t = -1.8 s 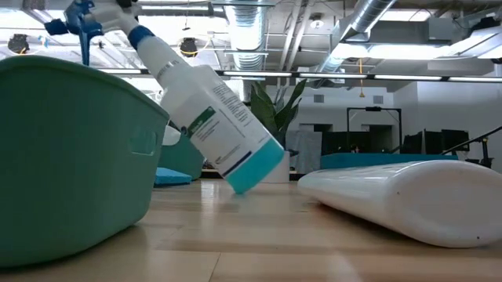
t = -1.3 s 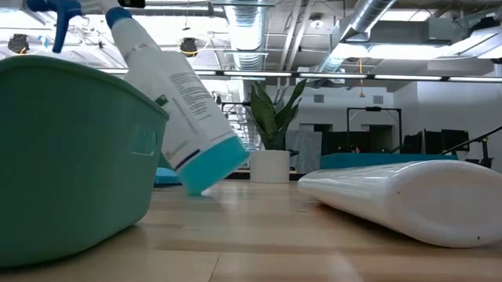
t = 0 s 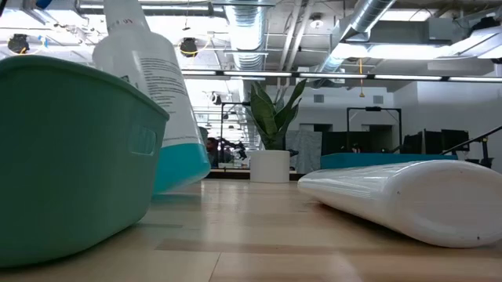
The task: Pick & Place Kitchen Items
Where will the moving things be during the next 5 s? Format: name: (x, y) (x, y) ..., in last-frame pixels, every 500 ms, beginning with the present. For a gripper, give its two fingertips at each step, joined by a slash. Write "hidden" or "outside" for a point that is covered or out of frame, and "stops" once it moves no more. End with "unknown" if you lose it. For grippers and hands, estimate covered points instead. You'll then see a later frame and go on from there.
white spray bottle with blue liquid: (146, 97) (162, 85) (162, 84) (162, 85) (164, 87) (166, 88) (171, 88) (181, 85) (190, 80) (193, 75) (223, 73)
robot's right gripper: outside outside outside outside outside outside outside/(142, 8) outside/(144, 14) outside/(142, 12) outside/(148, 9) (199, 7)/(203, 17)

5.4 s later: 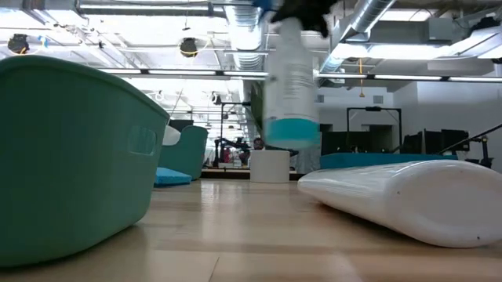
white spray bottle with blue liquid: (290, 78) (357, 78) (391, 96) (397, 108) (395, 116) (393, 126) (395, 131) (398, 131) stops
robot's right gripper: (276, 23)/(280, 31) (342, 33)/(348, 37) (370, 55)/(378, 56) (379, 66)/(387, 66) (381, 79)/(390, 78) (382, 94)/(392, 93) (383, 97)/(393, 97) (381, 97)/(404, 94) (375, 95)/(405, 93) (377, 97)/(408, 95) (353, 74)/(381, 84)

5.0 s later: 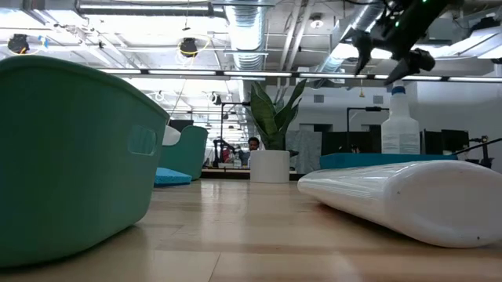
white oval plastic bottle: (406, 201) (406, 201) (406, 201) (406, 201) (406, 201) (406, 201) (404, 201) (395, 201) (380, 201) (375, 201) (375, 201)
blue sponge: hidden hidden hidden hidden hidden hidden hidden hidden hidden (480, 126) (482, 191)
yellow cloth: hidden hidden hidden hidden hidden hidden hidden (491, 184) (477, 180) (476, 162) (474, 189)
robot's left gripper: outside outside outside outside outside outside outside outside outside outside (269, 23)/(274, 10)
robot's right gripper: (353, 74)/(381, 84) (354, 28)/(369, 58) (402, 38)/(428, 74) outside outside outside outside outside outside (491, 114)/(491, 114) (453, 126)/(453, 126)

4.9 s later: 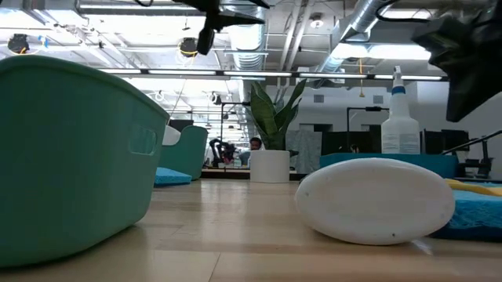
blue sponge: (482, 191) (482, 191) (482, 191) (482, 191) (426, 166) (385, 145) (368, 135) (348, 116) (323, 89) (297, 84) (294, 89)
yellow cloth: (474, 189) (474, 189) (474, 189) (474, 189) (467, 181) (453, 176) (455, 185) (457, 190) stops
robot's left gripper: (267, 21)/(271, 8) (271, 14)/(275, 1) outside outside outside (255, 42)/(262, 29) (288, 82)/(297, 64) (289, 94)/(300, 74) (293, 87)/(304, 64) (292, 87)/(303, 65) (290, 90)/(293, 84)
robot's right gripper: (451, 123)/(451, 123) (474, 149)/(480, 150) (485, 180)/(494, 184) (494, 201)/(500, 205) (435, 179)/(436, 180) (396, 161)/(396, 161) (384, 153)/(384, 153) (351, 126)/(351, 126) (332, 103)/(332, 103) (301, 99)/(301, 99) (303, 102)/(303, 102)

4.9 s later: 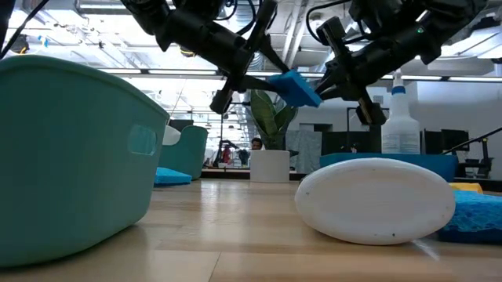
blue sponge: (294, 89) hidden hidden hidden hidden hidden hidden hidden (57, 20) (55, 53) (35, 52)
robot's left gripper: (289, 92)/(296, 81) (270, 71)/(271, 70) outside outside outside outside outside outside outside outside outside
robot's right gripper: (303, 102)/(303, 102) (297, 86)/(299, 89) (295, 77)/(302, 98) stops

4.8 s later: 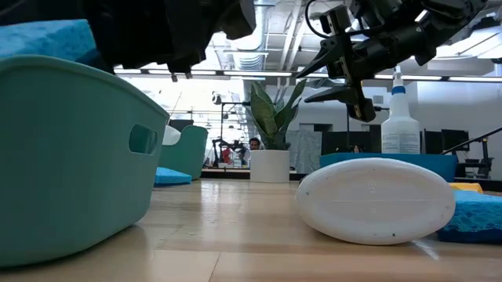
green plastic basket: (71, 159) (71, 158) (75, 146) (73, 155) (71, 160) stops
robot's left gripper: outside outside outside outside (97, 0)/outside outside outside outside (67, 47)/(67, 47) (159, 40)/(159, 40) (116, 126)/(110, 126)

